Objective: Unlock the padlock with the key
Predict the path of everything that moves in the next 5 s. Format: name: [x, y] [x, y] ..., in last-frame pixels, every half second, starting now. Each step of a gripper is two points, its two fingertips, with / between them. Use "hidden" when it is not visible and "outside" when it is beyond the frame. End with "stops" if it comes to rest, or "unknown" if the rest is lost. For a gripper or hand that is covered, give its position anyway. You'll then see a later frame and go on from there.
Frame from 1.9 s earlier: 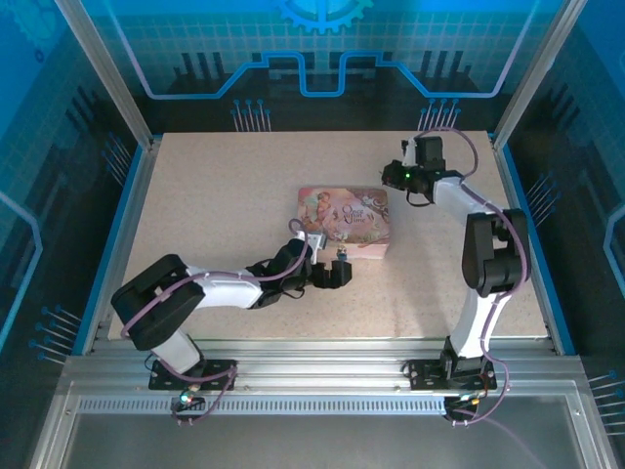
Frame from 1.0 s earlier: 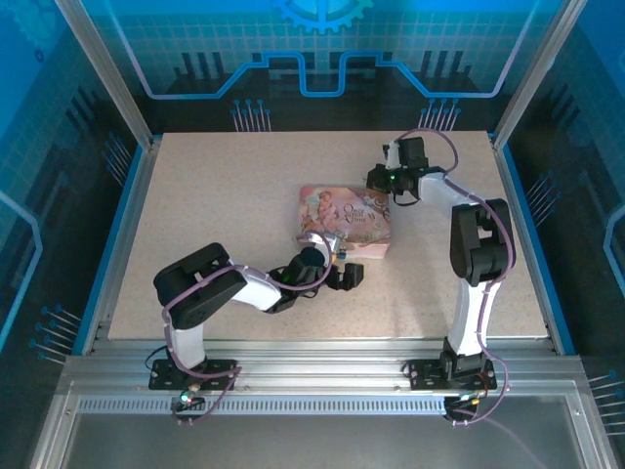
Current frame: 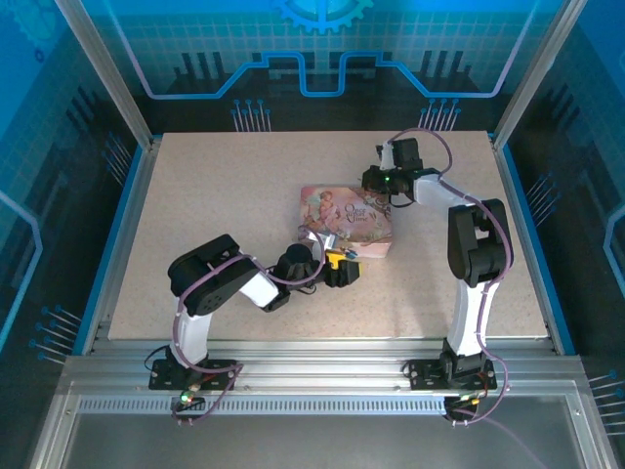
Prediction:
robot's left gripper: [345, 259]/[361, 265] [339, 258]/[364, 267] [352, 256]/[368, 263] [350, 258]/[365, 263] [325, 259]/[349, 265] [332, 256]/[359, 264] [349, 253]/[371, 261] [344, 256]/[365, 263] [339, 256]/[362, 263] [342, 253]/[368, 261] [349, 252]/[374, 261]
robot's right gripper: [363, 182]/[363, 182] [362, 182]/[363, 182] [362, 182]/[363, 182] [362, 182]/[362, 182] [361, 183]/[361, 183] [361, 182]/[361, 182] [357, 183]/[357, 184] [362, 185]/[362, 185] [386, 174]/[386, 174] [389, 181]/[390, 181] [386, 179]/[386, 179]

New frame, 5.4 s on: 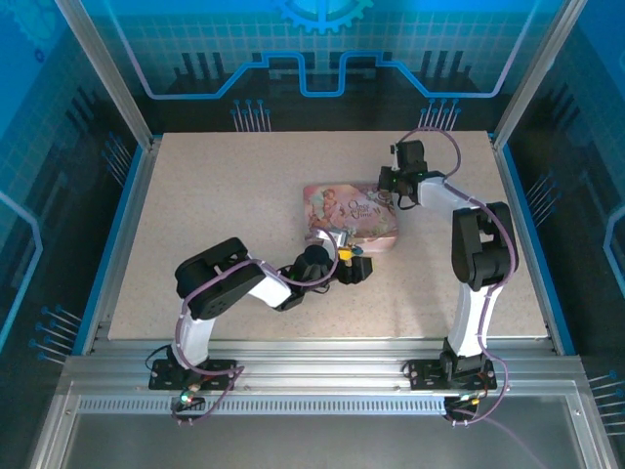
pink storybook box: [351, 217] [344, 218] [337, 220] [335, 222] stops
small blue padlock: [356, 250] [350, 249] [343, 250] [340, 252] [333, 252] stops
robot's left gripper: [351, 253]/[371, 259] [348, 255]/[372, 260] [341, 255]/[357, 258] [339, 257]/[350, 258] [332, 256]/[345, 256] [334, 256]/[345, 256] [335, 258]/[345, 258] [336, 259]/[348, 259] [339, 259]/[346, 259] [335, 259]/[340, 260] [333, 258]/[336, 258]
robot's right gripper: [385, 180]/[386, 180] [382, 182]/[382, 182] [378, 185]/[378, 185] stops

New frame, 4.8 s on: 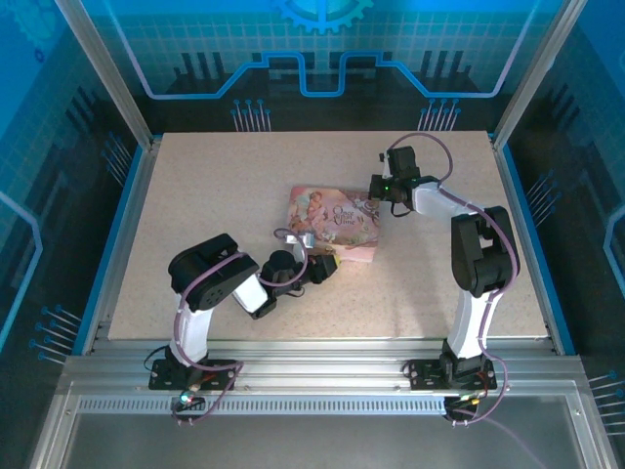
pink storybook box: [332, 223] [332, 223] [332, 224] [332, 225] [335, 223] [338, 221] [340, 219] [342, 215] [344, 211] stops
small blue padlock: [330, 254] hidden hidden hidden hidden hidden [341, 256] [344, 251] [346, 245] [348, 242] [349, 240]
robot's left gripper: [333, 258]/[337, 258] [331, 260]/[333, 260] [332, 262]/[334, 262] [334, 264]/[336, 264] [338, 260]/[340, 259] [341, 256]/[343, 255] [341, 254]/[342, 253] [346, 243]/[348, 242] [348, 240]/[349, 239] stops
robot's right gripper: [375, 188]/[375, 189] [379, 193]/[379, 193] [391, 198]/[391, 198] [383, 196]/[383, 196] [398, 206]/[399, 206] [397, 218]/[397, 219] [386, 223]/[387, 223] [378, 233]/[379, 233] [372, 240]/[372, 240] [371, 238]/[371, 239] [366, 249]/[366, 249]

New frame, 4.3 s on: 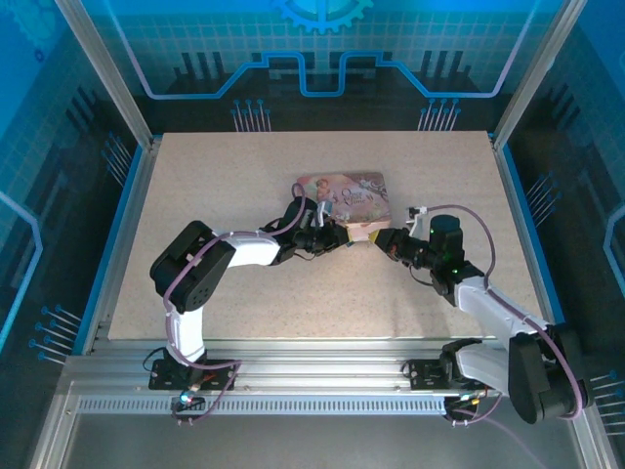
robot's right gripper: [371, 236]/[372, 236] [368, 249]/[369, 249] [364, 248]/[364, 248] [360, 246]/[360, 247] [360, 244]/[360, 245] [360, 244]/[360, 244] stops

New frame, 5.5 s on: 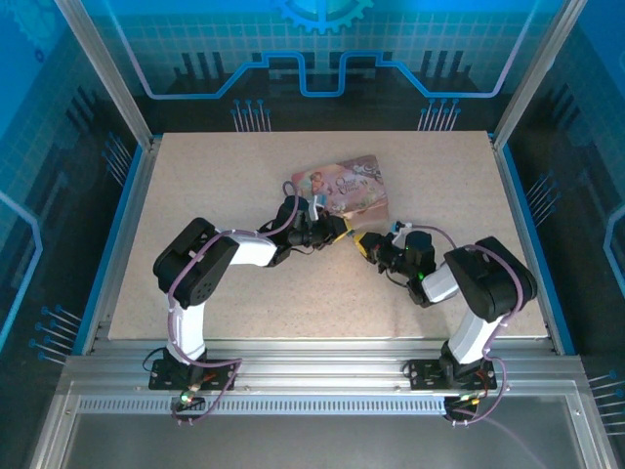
pink storybook box: [341, 196] [336, 192] [335, 192] [336, 195] [338, 204] [339, 210] stops
small blue padlock: [351, 233] [346, 230] [345, 230] [345, 232] [341, 240] [338, 243] stops
small silver key: [355, 237] [351, 234] [350, 234] [350, 235] [346, 245] [342, 250] [343, 249] [343, 248] [342, 247] hidden hidden
robot's left gripper: [349, 229]/[350, 228] [345, 227]/[346, 226] [343, 227]/[345, 226] [342, 229]/[344, 228] [340, 238]/[341, 237] stops
robot's right gripper: [356, 238]/[356, 239] [351, 232]/[351, 233] [349, 232]/[349, 232] [349, 233]/[350, 236] [362, 242]/[365, 247] [368, 253]/[373, 256] [354, 259]/[363, 259] [345, 252]/[359, 248] [339, 248]/[351, 243] stops

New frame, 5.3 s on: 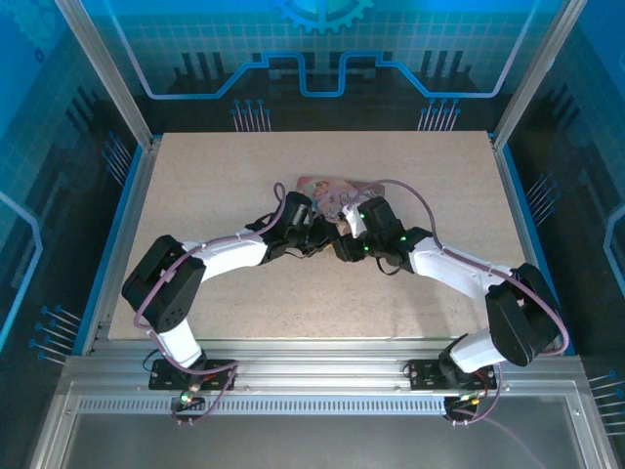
robot's left gripper: [337, 237]/[339, 236] [337, 236]/[338, 234] [337, 235]/[339, 234] [335, 238]/[337, 237] [336, 236]/[338, 235] [336, 237]/[338, 235] [336, 236]/[338, 235] [336, 236]/[337, 234] [335, 235]/[336, 234] [334, 237]/[335, 235] [327, 250]/[333, 244]
robot's right gripper: [337, 246]/[348, 240] [338, 247]/[348, 242] [342, 245]/[344, 244] [338, 249]/[343, 246] [337, 248]/[347, 242] [338, 249]/[347, 243] [338, 245]/[345, 241] [339, 244]/[344, 242] [338, 245]/[343, 241] [340, 243]/[341, 243] [341, 258]/[341, 257]

